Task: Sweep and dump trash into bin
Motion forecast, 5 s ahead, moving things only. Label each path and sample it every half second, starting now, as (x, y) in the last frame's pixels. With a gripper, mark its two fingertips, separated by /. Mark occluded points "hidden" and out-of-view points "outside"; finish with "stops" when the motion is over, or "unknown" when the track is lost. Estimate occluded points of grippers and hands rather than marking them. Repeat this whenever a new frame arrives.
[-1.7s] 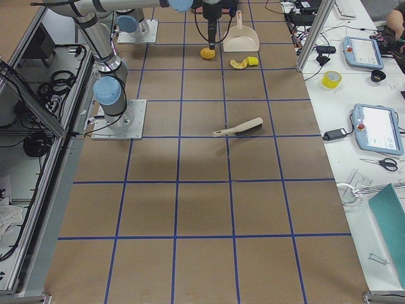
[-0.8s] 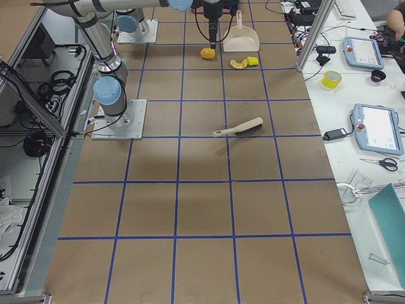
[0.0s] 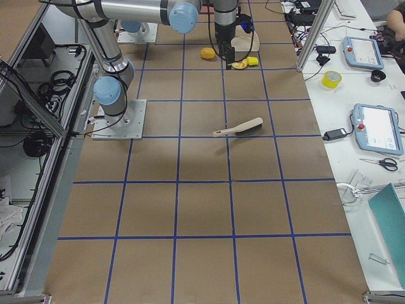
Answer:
beige hand brush with black bristles: (240, 128) (240, 128) (240, 128) (240, 128) (240, 128) (240, 128) (241, 126) (244, 120) (246, 114) (247, 103) (245, 83)
robot's left gripper: (233, 5)/(226, 13) (244, 10)/(232, 14) (249, 15)/(237, 19) (250, 21)/(237, 24) (249, 22)/(237, 24) (245, 21)/(234, 22) (242, 22)/(236, 23) stops
robot's right gripper: (222, 56)/(228, 68) (230, 86)/(240, 99) (233, 107)/(243, 120) (225, 117)/(235, 131) (221, 122)/(231, 135) (219, 125)/(228, 137) (218, 128)/(225, 137) (220, 131)/(223, 135) (224, 128)/(227, 132) (229, 104)/(230, 108) (226, 81)/(227, 85)

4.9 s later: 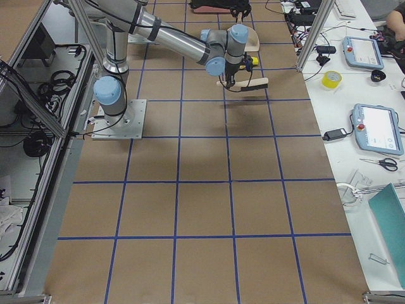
beige hand brush with black bristles: (245, 84) (243, 75) (241, 66) (242, 62) (240, 51) (238, 45) (238, 43) (237, 42) (235, 43) (231, 48) (227, 54)
yellow and green sponge: (252, 61) (252, 61) (252, 61) (252, 59) hidden hidden hidden hidden (244, 35) stops
curved yellow food scrap: hidden hidden (239, 65) (237, 62) (233, 56) stops
robot's right gripper: (227, 84)/(227, 88) (221, 71)/(222, 74) (222, 63)/(222, 66) (224, 60)/(224, 63) (222, 51)/(222, 54) (220, 36)/(219, 39) (218, 25)/(218, 29) (220, 28)/(219, 31) (215, 41)/(214, 44) (210, 49)/(209, 52) (210, 48)/(209, 51)

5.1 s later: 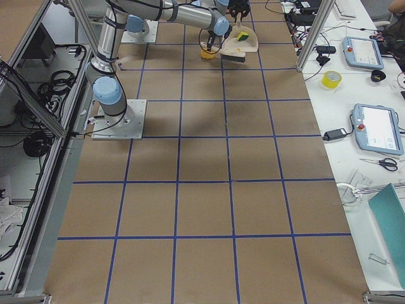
beige hand brush with black bristles: (227, 54) (227, 49) (228, 44) (229, 39) (227, 36) (225, 34) (216, 36) (211, 41) (208, 48) (205, 54) (209, 53)
beige dustpan: (240, 37) (240, 37) (240, 37) (240, 37) (238, 37) (237, 36) (220, 35) (214, 36) (211, 38) stops
yellow and green sponge: (243, 36) (243, 36) (243, 35) (243, 35) (242, 34) (241, 33) (225, 31) (219, 32) (216, 34) (213, 35) (213, 36)
curved yellow food scrap: (232, 54) (232, 51) (231, 48) (230, 45) hidden hidden hidden hidden hidden (202, 42) (202, 42)
orange potato-like lump: (208, 53) (208, 53) (208, 53) (208, 53) (208, 53) (208, 53) (208, 53) (208, 50) (208, 47) stops
robot's left gripper: (240, 22)/(236, 22) (240, 22)/(236, 22) (241, 21)/(236, 22) (240, 21)/(236, 21) (240, 21)/(236, 21) (239, 20)/(234, 20) (225, 18)/(220, 18) (209, 18)/(204, 18) (207, 21)/(203, 20) stops
robot's right gripper: (210, 48)/(209, 50) (207, 45)/(206, 47) (205, 40)/(204, 42) (211, 29)/(209, 32) (213, 20)/(211, 23) (209, 23)/(207, 26) (200, 26)/(198, 28) (187, 36)/(185, 39) (184, 45)/(183, 47) (186, 52)/(186, 54) (190, 52)/(190, 55)

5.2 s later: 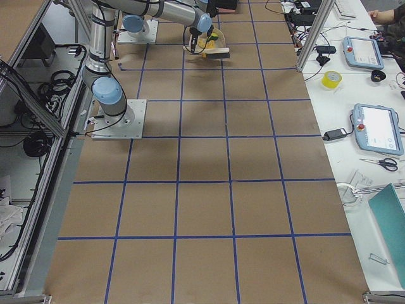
beige hand brush with black bristles: (211, 52) (211, 45) (210, 42) (210, 39) (210, 37) (216, 40) (225, 44) (238, 59) (253, 82) (255, 100) (254, 113)
beige dustpan: (208, 39) (208, 39) (209, 39) (209, 40) (209, 40) (211, 39) (212, 38) (219, 24) (228, 2) hidden hidden
yellow and green sponge: (213, 36) (213, 35) hidden hidden hidden hidden (218, 35) (224, 23) (235, 2) hidden hidden
curved yellow food scrap: (202, 42) (201, 41) (201, 41) (201, 41) (202, 42) (203, 41) (204, 40) (210, 26) (219, 4) hidden hidden
orange potato-like lump: (208, 44) (208, 45) (208, 45) (208, 45) (209, 46) (212, 44) (216, 43) (220, 27) (224, 3) hidden hidden
robot's left gripper: (210, 22)/(205, 22) (210, 22)/(206, 22) (210, 22)/(206, 22) (211, 22)/(206, 22) (211, 23)/(206, 23) (211, 24)/(206, 24) (212, 24)/(207, 24) (216, 21)/(212, 22) outside outside outside
robot's right gripper: (193, 50)/(193, 52) (194, 42)/(193, 44) (195, 39)/(194, 41) (195, 38)/(194, 40) (193, 36)/(192, 39) (192, 35)/(191, 37) (202, 39)/(201, 42) (219, 56)/(219, 59) (231, 81)/(231, 85) (235, 99)/(234, 103) (231, 110)/(231, 114)

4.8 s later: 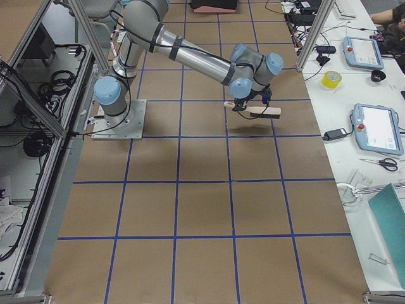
beige hand brush with black bristles: (256, 111) (252, 116) (249, 121) (246, 125) stops
beige dustpan: hidden hidden hidden hidden hidden hidden (244, 23) (243, 30) (242, 33) (241, 37) (241, 37)
robot's left gripper: outside outside outside outside outside outside (243, 13)/(239, 14) (243, 23)/(238, 23) (244, 22)/(236, 22) (244, 8)/(231, 10) outside
robot's right gripper: (234, 106)/(234, 110) (228, 115)/(228, 119) (226, 118)/(226, 123) (224, 122)/(224, 126) (224, 122)/(224, 126) (224, 121)/(225, 129) (227, 120)/(227, 129) (228, 117)/(228, 130) (228, 116)/(229, 130) (230, 114)/(228, 127) (230, 113)/(228, 126)

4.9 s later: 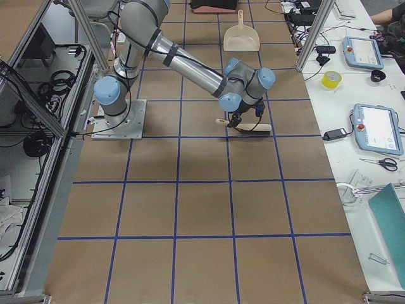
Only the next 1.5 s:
robot's right gripper: (229, 114)/(228, 126) (228, 112)/(227, 125) (229, 108)/(229, 121) (239, 79)/(241, 92)

